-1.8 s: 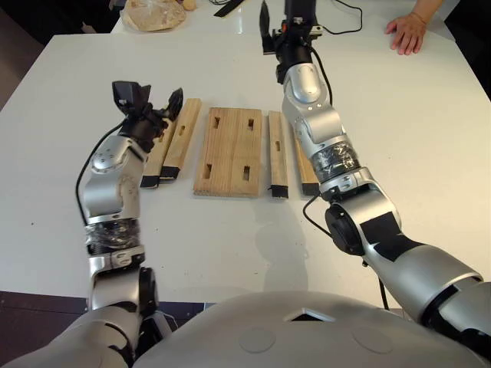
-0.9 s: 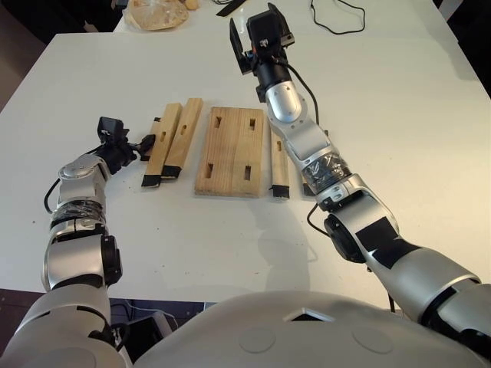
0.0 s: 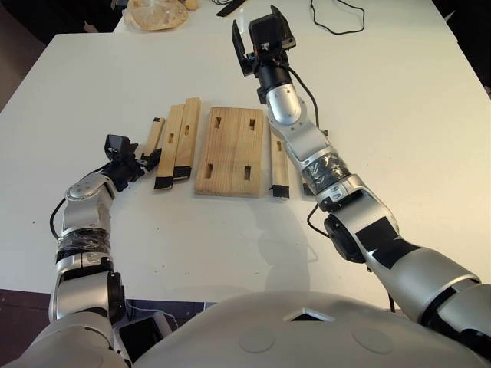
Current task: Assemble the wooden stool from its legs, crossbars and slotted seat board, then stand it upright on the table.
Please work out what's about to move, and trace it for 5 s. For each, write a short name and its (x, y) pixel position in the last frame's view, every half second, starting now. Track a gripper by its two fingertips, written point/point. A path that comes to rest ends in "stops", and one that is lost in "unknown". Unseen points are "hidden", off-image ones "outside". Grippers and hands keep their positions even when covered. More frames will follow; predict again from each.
short wooden crossbar: (152, 139) (151, 138) (140, 116) hidden (249, 6) (251, 10) (260, 23) (288, 59) (316, 95) (324, 115) (318, 124)
left gripper: (138, 144)/(160, 149) (140, 141)/(157, 144) (132, 121)/(146, 120) (180, 41)/(202, 40) (231, 1)/(253, 6) (240, 9)/(257, 18) (237, 24)/(253, 33) (220, 46)/(236, 52) (202, 69)/(219, 71) (201, 77)/(217, 75) (210, 74)/(226, 70)
right gripper: (234, 20)/(272, 6) (250, 18)/(289, 9) (267, 15)/(306, 10) (268, 5)/(302, 4) (278, 0)/(307, 0) (280, 0)/(300, 0) (274, 8)/(284, 7) (295, 48)/(302, 42) (316, 88)/(320, 77) (321, 109)/(324, 96) (316, 119)/(319, 105)

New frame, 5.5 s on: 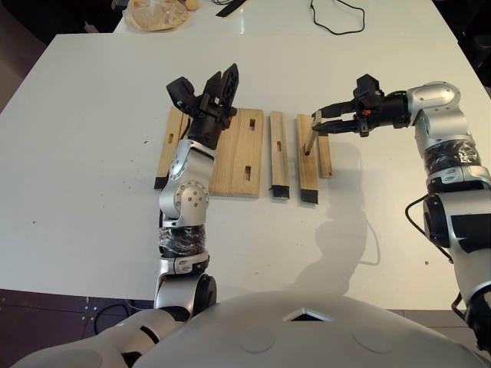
wooden leg with black tip: (307, 159) (307, 156) (308, 153) (307, 150) (307, 150) (308, 149) (306, 148) (306, 148) (306, 148) (305, 148) (299, 144)
short wooden crossbar: (313, 133) (311, 130) (318, 128) (312, 125) (312, 124) (314, 123) (311, 122) (311, 122) (311, 122) (310, 122) (301, 119)
left gripper: (220, 71)/(235, 64) (204, 72)/(218, 64) (193, 74)/(206, 65) (192, 84)/(205, 74) (192, 86)/(205, 77) (192, 85)/(205, 76) (174, 92)/(179, 85) (161, 100)/(166, 93) (151, 109)/(156, 102) (160, 100)/(165, 93) (159, 101)/(163, 94)
right gripper: (311, 128)/(314, 113) (308, 125)/(310, 111) (312, 137)/(315, 120) (302, 77)/(310, 51) (275, 72)/(288, 54) (270, 89)/(282, 71) (284, 159)/(295, 140) (294, 167)/(310, 155) (287, 171)/(307, 158) (292, 170)/(313, 163) (301, 166)/(321, 159)

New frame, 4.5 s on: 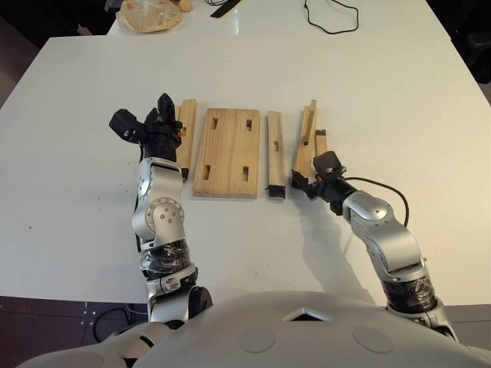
wooden leg with black tip: (305, 148) (299, 144) (296, 144) (301, 135) (304, 84) (278, 33) (244, 60) (235, 75) (237, 75) (232, 74) (215, 91)
short wooden crossbar: (310, 122) (301, 119) (299, 118) (309, 109) (328, 57) (315, 3) (305, 22) (310, 36) (314, 38) (302, 37) (274, 62)
left gripper: (160, 100)/(165, 93) (159, 101)/(163, 94) (162, 100)/(166, 93) (163, 98)/(167, 90) (168, 68)/(176, 59) (189, 18)/(206, 9) (236, 31)/(249, 32) (258, 43)/(265, 50) (259, 43)/(265, 51) (248, 41)/(254, 49) (228, 60)/(233, 72)
right gripper: (292, 170)/(313, 163) (301, 166)/(321, 159) (297, 163)/(316, 158) (300, 154)/(318, 150) (308, 115)/(327, 113) (305, 85)/(321, 76) (296, 122)/(308, 102) (296, 141)/(305, 118) (298, 143)/(307, 120) (302, 131)/(304, 111) (299, 99)/(307, 84)

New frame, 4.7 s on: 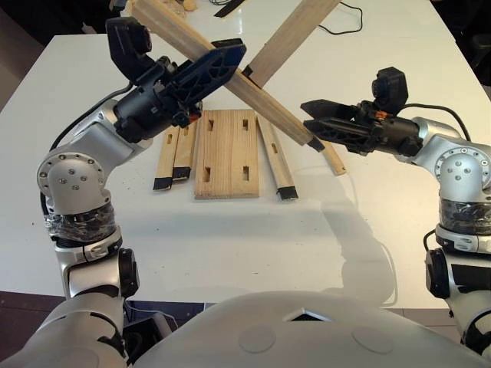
slotted wooden seat board: (227, 153) (227, 153) (227, 153) (229, 154) (234, 155) (238, 154) (242, 152) stops
wooden leg with black tip: (229, 74) (206, 102) (184, 129) (180, 142) (191, 147) (195, 153) (203, 153) (198, 156) stops
short wooden crossbar: (292, 37) (262, 79) (232, 120) (225, 140) (236, 143) (241, 148) (248, 152) (243, 151) stops
left gripper: (240, 39)/(246, 48) (219, 74)/(225, 88) (199, 109)/(203, 129) (196, 125)/(200, 146) (209, 129)/(212, 150) (211, 137)/(216, 160) (218, 143)/(223, 166) (196, 158)/(209, 179) (170, 157)/(192, 167) (153, 158)/(176, 159) (153, 159)/(176, 157)
right gripper: (303, 123)/(301, 105) (296, 82)/(311, 70) (290, 42)/(321, 35) (288, 26)/(327, 22) (290, 26)/(331, 23) (289, 28)/(330, 25) (284, 30)/(324, 28) (309, 38)/(349, 41) (319, 43)/(360, 45) (302, 45)/(341, 43) (285, 46)/(323, 43)

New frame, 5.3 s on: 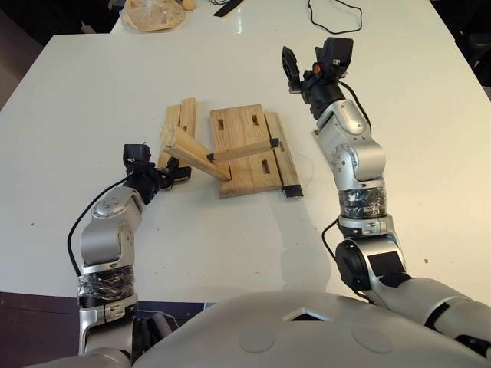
wooden leg with black tip: (166, 147) (161, 148) (164, 145) (99, 38) (170, 17) (262, 25) (282, 33) (283, 43) (289, 71) (295, 100) (296, 133)
left gripper: (152, 160)/(175, 158) (140, 171)/(165, 170) (144, 166)/(166, 166) (91, 70)/(118, 60) (146, 50)/(177, 60) (217, 59)/(250, 91) (226, 81)/(255, 113) (210, 88)/(238, 117) (160, 85)/(184, 94) (110, 82)/(130, 71) (87, 83)/(103, 57)
right gripper: (284, 46)/(323, 44) (285, 46)/(324, 44) (282, 47)/(321, 43) (278, 47)/(305, 36) (298, 24)/(315, 17) (319, 0)/(329, 0) (320, 0)/(321, 0) (314, 9)/(309, 7) (302, 51)/(301, 42) (290, 94)/(292, 77) (279, 140)/(284, 117)

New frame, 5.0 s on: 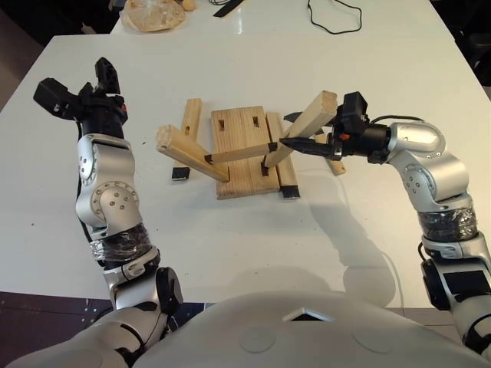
slotted wooden seat board: (243, 152) (241, 153) (245, 153) (251, 151) (256, 149) (256, 149) (251, 148) (249, 147) (249, 148) (249, 147) (252, 142)
wooden leg with black tip: (282, 155) (281, 155) (282, 155) (288, 155) (295, 156) stops
wooden leg with black tip: (196, 156) (190, 157) (194, 156) (199, 153) (204, 149) (203, 148) (199, 147) (197, 146) (198, 146) (199, 145) (204, 139)
short wooden crossbar: (241, 153) (236, 155) (240, 156) (245, 154) (249, 151) (249, 150) (244, 148) (242, 145) (243, 145) (244, 144) (248, 138)
left gripper: (87, 83)/(103, 57) (84, 69)/(101, 44) (82, 73)/(97, 47) (91, 36)/(127, 23) (100, 0)/(157, 0) (245, 70)/(273, 110) (265, 114)/(280, 148) (262, 131)/(269, 147) (262, 134)/(268, 146) (264, 134)/(268, 146) (268, 127)/(272, 139)
right gripper: (279, 140)/(284, 117) (282, 151)/(284, 128) (284, 149)/(284, 127) (282, 150)/(282, 128) (279, 151)/(281, 130) (279, 151)/(281, 130) (273, 149)/(274, 128) (271, 149)/(272, 128) (270, 149)/(270, 128) (270, 146)/(270, 126) (273, 138)/(274, 118)

